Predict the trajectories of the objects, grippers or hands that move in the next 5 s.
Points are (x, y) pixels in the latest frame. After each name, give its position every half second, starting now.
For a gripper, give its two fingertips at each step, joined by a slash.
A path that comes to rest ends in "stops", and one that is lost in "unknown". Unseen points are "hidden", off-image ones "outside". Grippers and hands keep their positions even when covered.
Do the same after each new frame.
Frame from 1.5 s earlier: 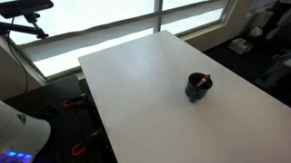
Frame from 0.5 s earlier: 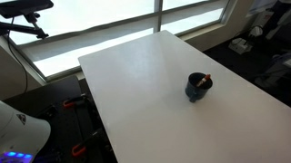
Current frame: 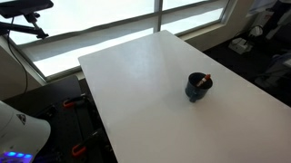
gripper: outside outside outside outside (115, 3)/(111, 1) (136, 20)/(132, 17) (159, 33)/(154, 29) (169, 41)/(164, 36) (168, 41)/(163, 36) (178, 48)/(176, 44) (195, 58)/(193, 52)

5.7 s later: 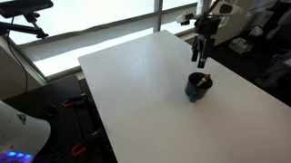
gripper: (201, 68)/(194, 62) (207, 76)/(199, 69) (208, 77)/(199, 70) (205, 79)/(198, 72) (207, 81)/(200, 74) (209, 83)/(202, 77) (201, 85)/(194, 81) (197, 86)/(194, 85) (199, 86)/(194, 84) (212, 74)/(206, 70) (216, 78)/(206, 72)

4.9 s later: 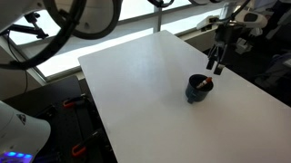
marker with orange cap: (203, 84) (203, 84) (203, 84) (203, 84) (204, 83) (206, 85) (207, 89) (206, 87) (206, 85) stops
gripper: (217, 75)/(209, 70) (213, 88)/(201, 80) (212, 88)/(200, 80) (211, 87)/(200, 79) (210, 87)/(199, 80) (208, 87)/(204, 84) (205, 86)/(205, 86) (207, 89)/(202, 85) (210, 89)/(200, 82) (213, 88)/(199, 79) (214, 87)/(200, 77)

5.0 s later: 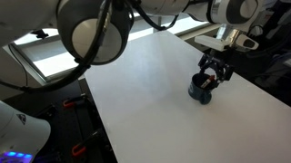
gripper: (214, 87)/(200, 77) (218, 76)/(204, 66) (214, 77)/(201, 66) (214, 81)/(201, 70) (212, 83)/(202, 74) (207, 80)/(204, 78) (209, 82)/(203, 77) (214, 83)/(202, 72) (214, 79)/(202, 68) (213, 78)/(203, 67) (212, 77)/(203, 67)

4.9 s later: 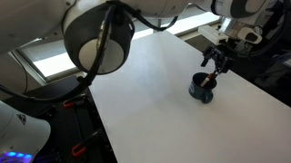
gripper: (212, 78)/(203, 67) (208, 79)/(199, 69) (209, 84)/(200, 73) (210, 86)/(201, 75) (212, 86)/(202, 74) (217, 77)/(208, 65) (219, 80)/(209, 68) (218, 85)/(210, 74) (218, 85)/(210, 75) (218, 84)/(209, 73) (219, 82)/(210, 71)

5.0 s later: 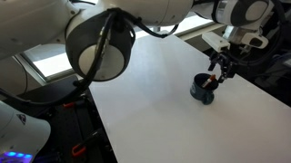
gripper: (219, 82)/(210, 71) (218, 83)/(209, 72) (214, 84)/(203, 73) (212, 87)/(199, 75) (213, 90)/(199, 77) (209, 92)/(199, 83) (212, 94)/(198, 81) (215, 85)/(201, 73) (214, 80)/(200, 69) (209, 87)/(196, 76) (208, 88)/(196, 76)

